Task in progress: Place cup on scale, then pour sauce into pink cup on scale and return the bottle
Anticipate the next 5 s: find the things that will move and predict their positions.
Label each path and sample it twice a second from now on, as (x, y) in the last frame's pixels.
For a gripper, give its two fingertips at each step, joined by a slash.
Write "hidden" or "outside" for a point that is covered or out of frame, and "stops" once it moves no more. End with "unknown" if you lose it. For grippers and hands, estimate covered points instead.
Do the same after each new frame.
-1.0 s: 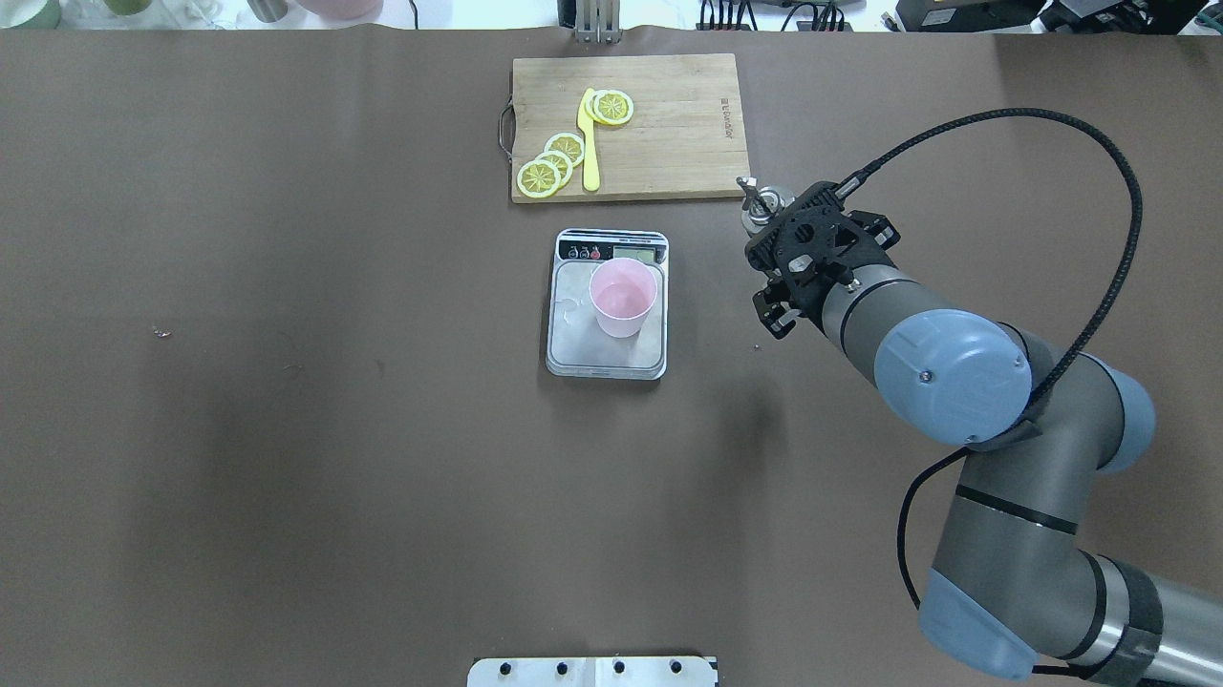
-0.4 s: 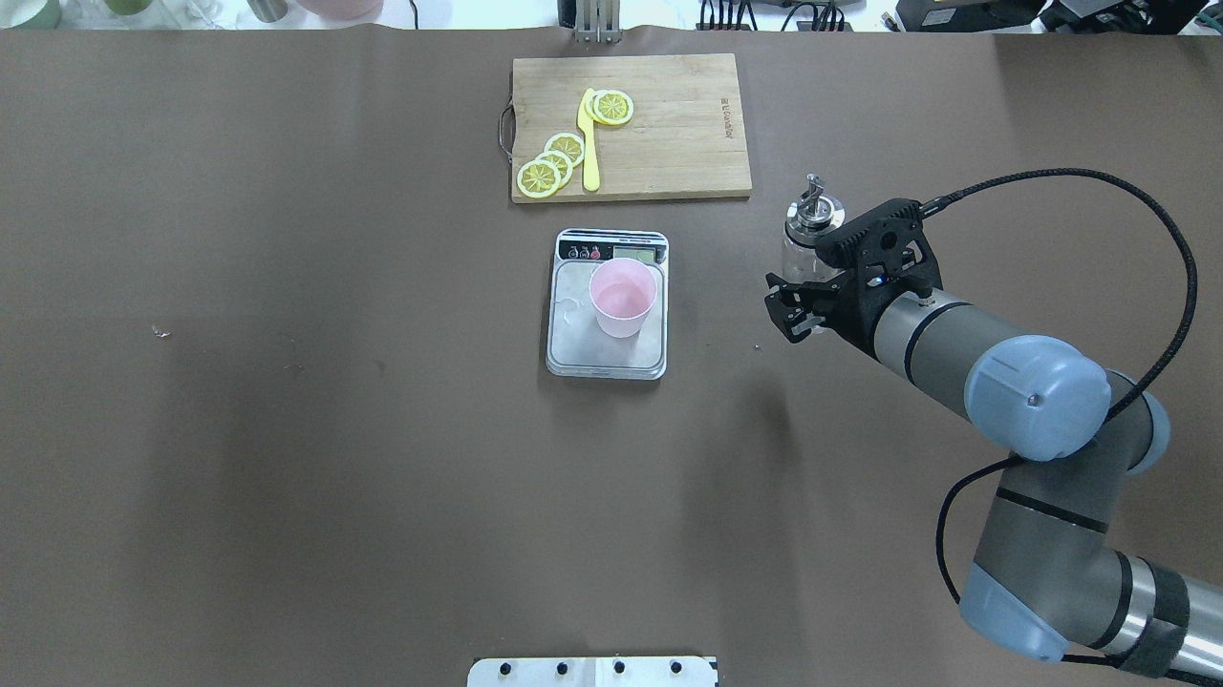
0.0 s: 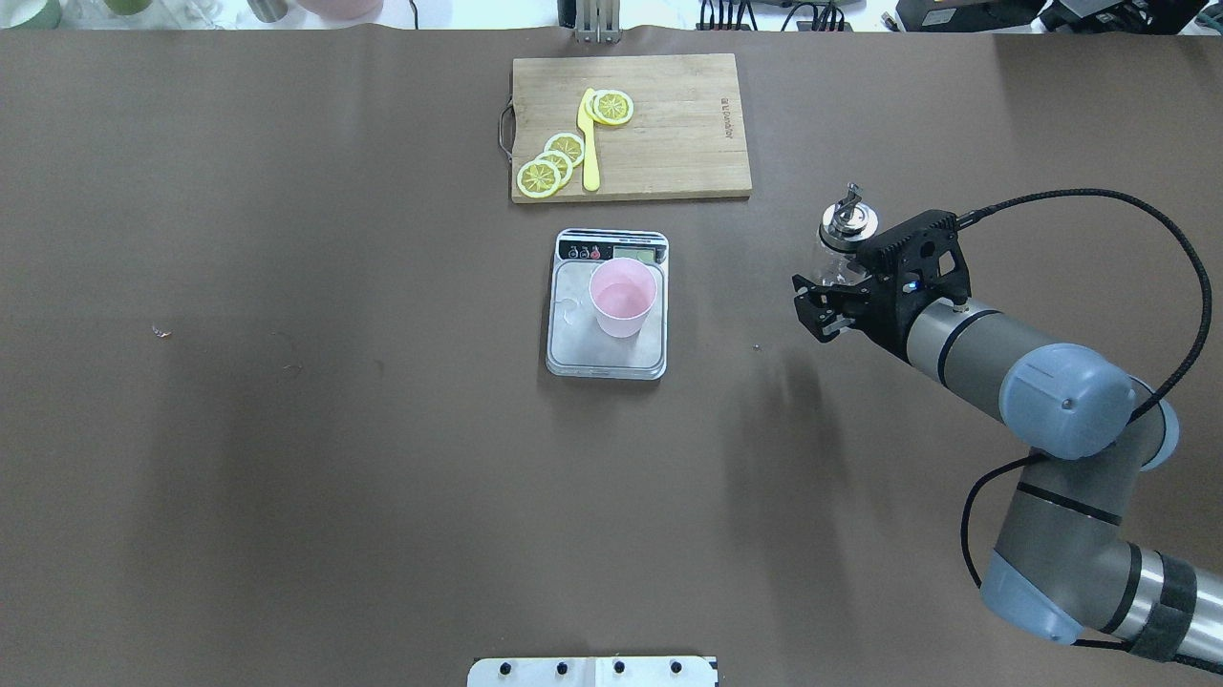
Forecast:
clear glass sauce bottle with metal spout: (837, 258) (855, 265) (865, 270) (870, 275) (869, 281) (865, 288) (868, 295) (876, 301) stops
robot's right gripper: (796, 280)/(842, 257) (814, 280)/(857, 259) (822, 283)/(864, 262) (830, 285)/(872, 265) (829, 289)/(872, 269) (825, 296)/(867, 275) (824, 299)/(867, 277) (828, 310)/(886, 280) (845, 316)/(902, 286) (852, 335)/(909, 304) (847, 355)/(906, 323)

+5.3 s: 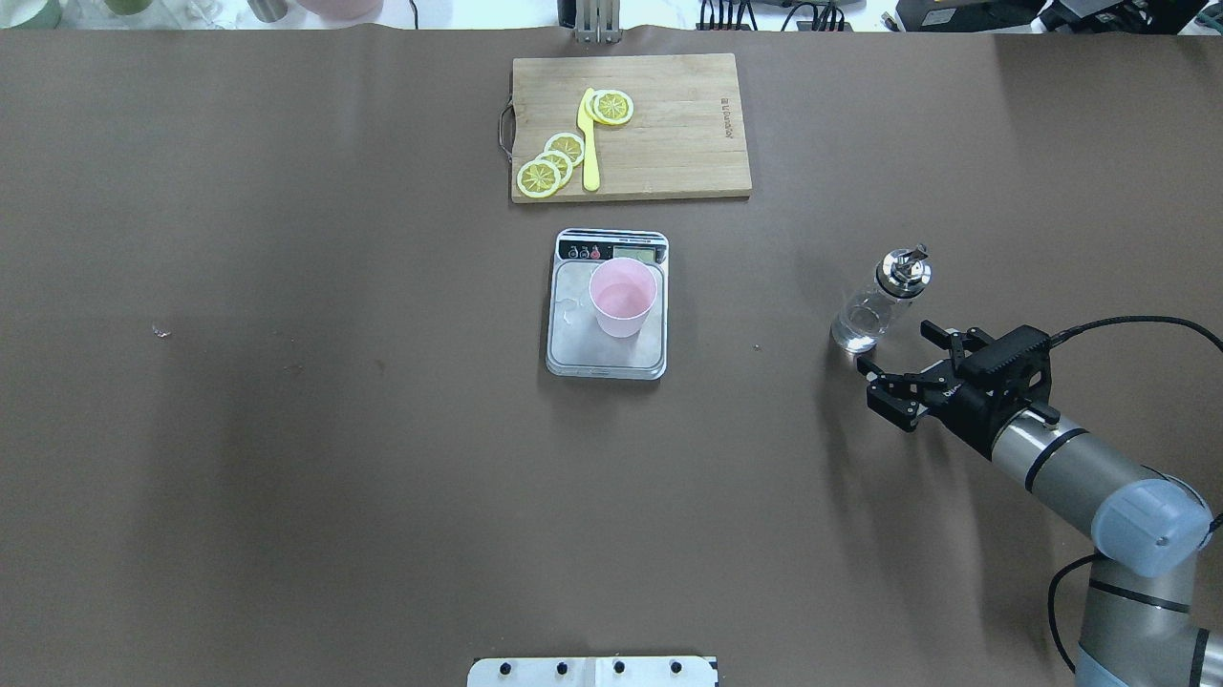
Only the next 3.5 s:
robot's right gripper: (864, 361)/(923, 329) (902, 384)/(961, 350) (952, 384)/(1015, 349) (1028, 332)/(1098, 303) (1107, 252)/(1174, 232) (1177, 207)/outside outside outside

